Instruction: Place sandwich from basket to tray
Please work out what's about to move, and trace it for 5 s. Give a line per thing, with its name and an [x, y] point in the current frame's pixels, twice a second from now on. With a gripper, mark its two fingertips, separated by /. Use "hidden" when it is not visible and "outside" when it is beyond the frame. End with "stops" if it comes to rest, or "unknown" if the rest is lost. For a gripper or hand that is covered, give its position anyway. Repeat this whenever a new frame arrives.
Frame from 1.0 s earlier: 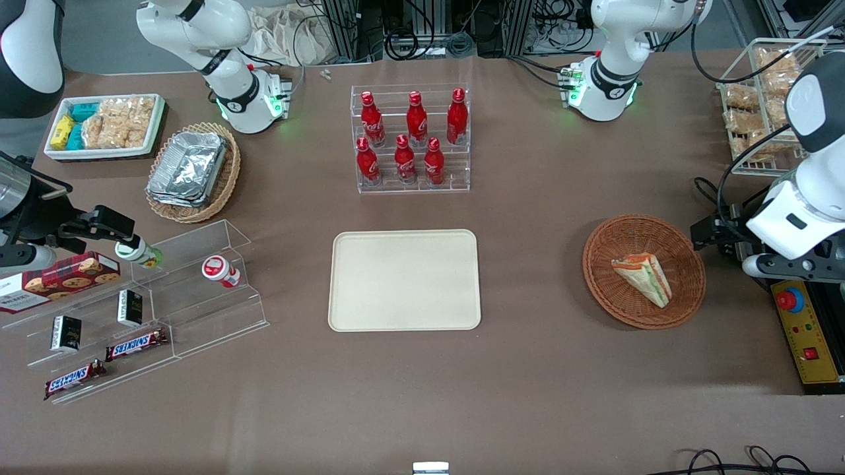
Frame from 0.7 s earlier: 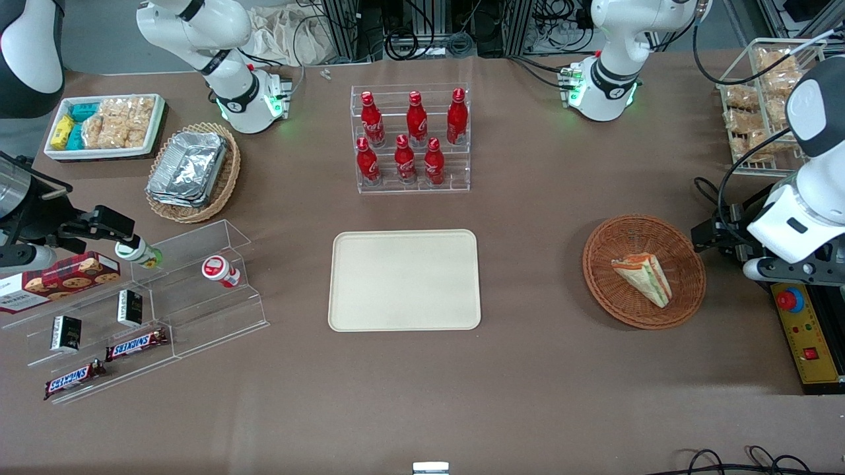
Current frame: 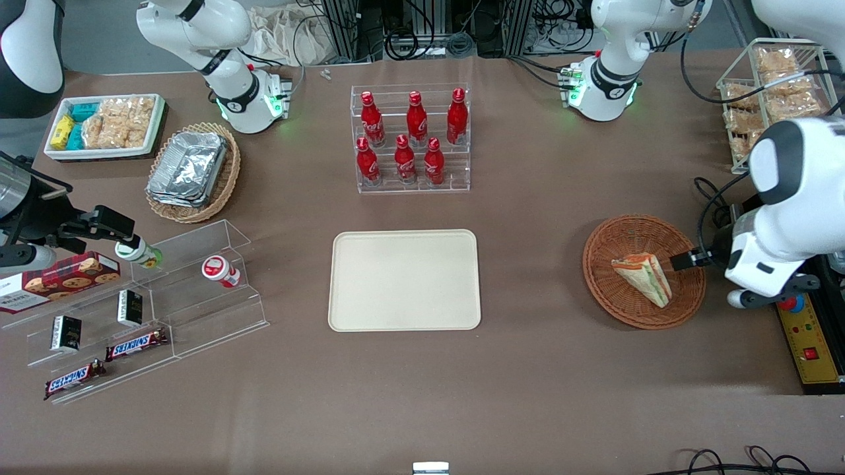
wrapped triangular sandwich: [644, 277] [644, 277] [644, 277] [644, 277] [647, 282] [666, 273] [635, 264] hidden hidden hidden hidden
gripper: [676, 266]/[718, 254] [655, 280]/[685, 259] [641, 279]/[669, 258] [636, 278]/[659, 261] [640, 282]/[649, 275] [677, 272]/[682, 267] [627, 257]/[633, 254] [497, 263]/[504, 262] [459, 274]/[465, 274] [454, 270]/[461, 270] [441, 269]/[469, 270]

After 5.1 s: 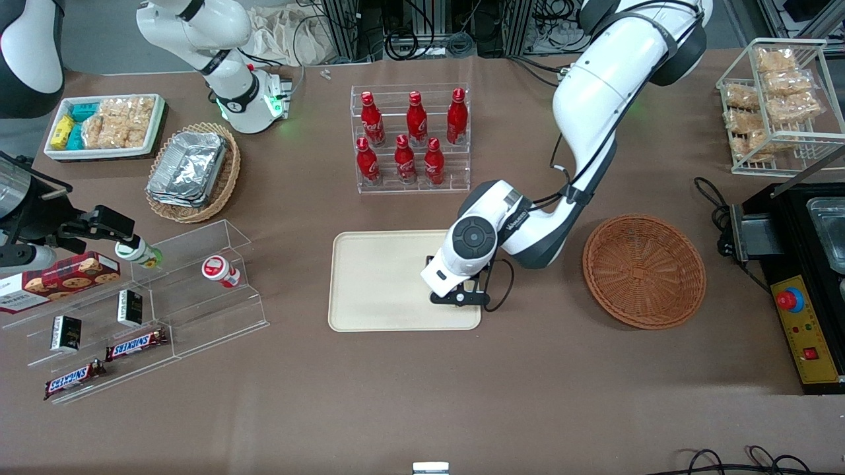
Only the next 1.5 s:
gripper: [438, 272]/[472, 272] [490, 287]/[531, 279] [634, 278]/[682, 269] [691, 266]/[741, 262]

